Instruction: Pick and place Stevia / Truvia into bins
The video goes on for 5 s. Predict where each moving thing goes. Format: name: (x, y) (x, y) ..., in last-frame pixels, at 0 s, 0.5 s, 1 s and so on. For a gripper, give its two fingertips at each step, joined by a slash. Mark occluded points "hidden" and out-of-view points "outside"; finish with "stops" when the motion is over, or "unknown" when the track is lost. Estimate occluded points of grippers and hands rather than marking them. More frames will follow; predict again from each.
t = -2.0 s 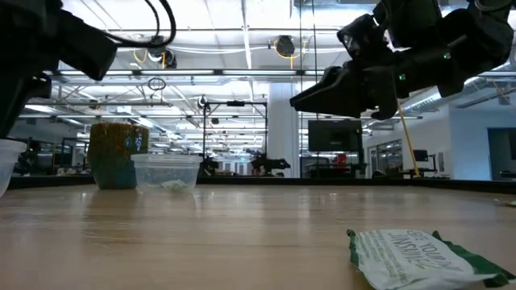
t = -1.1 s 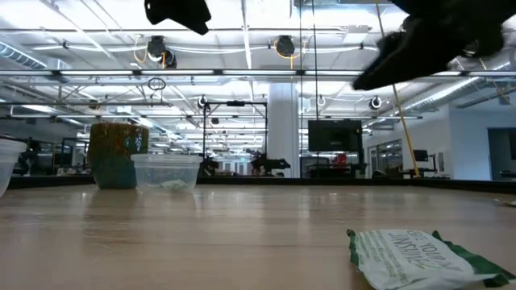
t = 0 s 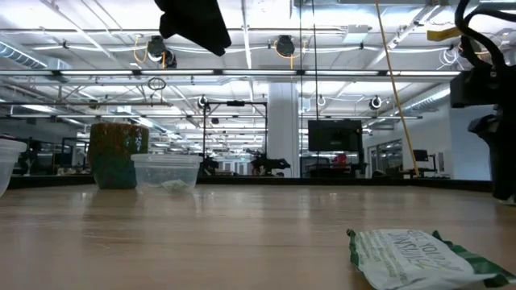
small pale sweetener packet: (508, 202) (509, 202) (421, 131) (377, 80) (360, 58) (360, 56) (360, 55) (361, 58) (364, 59) (365, 48) (364, 48)
robot's left gripper: (224, 53)/(229, 45) (226, 54)/(232, 47) (247, 118)/(256, 114) (354, 68)/(363, 61) (344, 81)/(354, 76) (358, 66)/(366, 60) (353, 75)/(362, 69) (351, 76)/(359, 71) (358, 60)/(368, 54) (364, 47)/(374, 38) (364, 49)/(366, 47)
robot's right gripper: (514, 196)/(497, 192) (510, 224)/(506, 221) (407, 124)/(407, 124) (348, 40)/(348, 41) (344, 40)/(344, 40) (349, 34)/(349, 34) (343, 40)/(343, 40) (344, 43)/(344, 43) (344, 43)/(344, 43) (343, 38)/(343, 38) (343, 37)/(343, 39)

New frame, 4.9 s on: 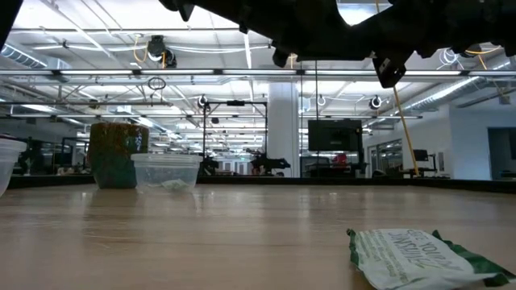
small pale sweetener packet: (364, 47) (362, 53) (222, 79) (138, 94) hidden hidden hidden hidden hidden hidden hidden
green and white printed sweetener packet: (421, 259) (421, 259) (421, 259) (421, 259) (421, 259) (421, 259) (421, 259) (421, 259) (367, 258) (244, 118) (218, 141)
robot's left gripper: (365, 47)/(367, 46) (361, 56)/(363, 55) (288, 83)/(289, 81) (42, 95)/(42, 94) outside outside (126, 46)/(130, 34) (154, 43)/(160, 32) (163, 33)/(169, 17) (149, 27)/(157, 7) outside
robot's right gripper: (343, 38)/(343, 39) (347, 31)/(343, 42) (348, 16)/(338, 36) (347, 15)/(337, 33) (345, 17)/(336, 35) outside/(344, 22) (368, 33)/(334, 60) (387, 110)/(332, 135) (341, 259)/(310, 241) (243, 125)/(242, 125) (220, 74)/(220, 74)

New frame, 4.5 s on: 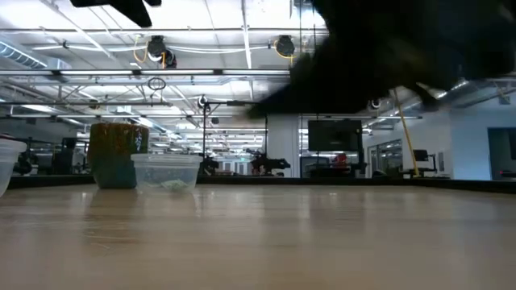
green and white printed sweetener packet: (244, 118) (218, 141) (192, 163) (172, 181) stops
pale green sweetener packet: hidden hidden hidden hidden hidden hidden hidden hidden hidden (396, 113) (208, 49)
robot's left gripper: (149, 27)/(157, 7) outside outside outside outside (172, 2)/outside (205, 2)/outside (203, 8)/outside (203, 9)/outside (199, 4)/outside outside
robot's right gripper: (243, 125)/(242, 125) (220, 74)/(220, 74) (182, 122)/(183, 123) (181, 125)/(187, 126) (254, 63)/(253, 68) (416, 17)/(404, 34) outside outside outside (409, 102)/(409, 102) (220, 50)/(220, 50)

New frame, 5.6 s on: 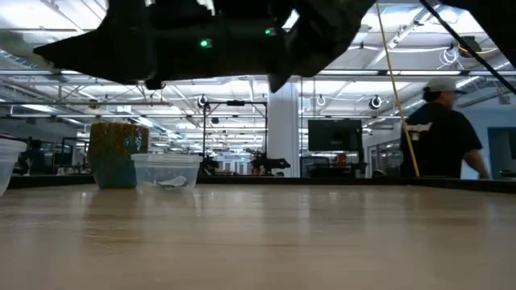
pale green sweetener packet: (21, 48) (13, 113) (20, 209) (20, 209) (20, 209) (19, 209) hidden hidden hidden hidden hidden
robot's left gripper: outside outside outside (148, 23)/(146, 8) (105, 99)/(89, 82) (34, 202)/outside (55, 206)/(53, 206) (46, 116)/(45, 116) outside outside (74, 53)/(69, 45)
robot's right gripper: (67, 49)/(68, 49) (49, 69)/(51, 69) (31, 29)/(47, 38) (144, 48)/(145, 55) (337, 18)/(327, 32) (356, 33)/(345, 47) (354, 26)/(343, 40) (354, 26)/(343, 40) (353, 25)/(342, 38) (355, 28)/(343, 41) (385, 18)/(373, 34)

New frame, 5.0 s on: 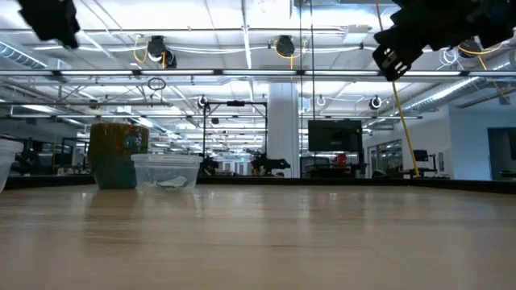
robot's left gripper: (74, 53)/(69, 45) (83, 33)/(79, 24) (93, 27)/(84, 18) (97, 53)/(88, 46) (96, 61)/(86, 54) (97, 72)/(87, 67) stops
robot's right gripper: (385, 18)/(373, 34) (415, 35)/(401, 49) (423, 42)/(409, 55) (406, 63)/(396, 72) stops

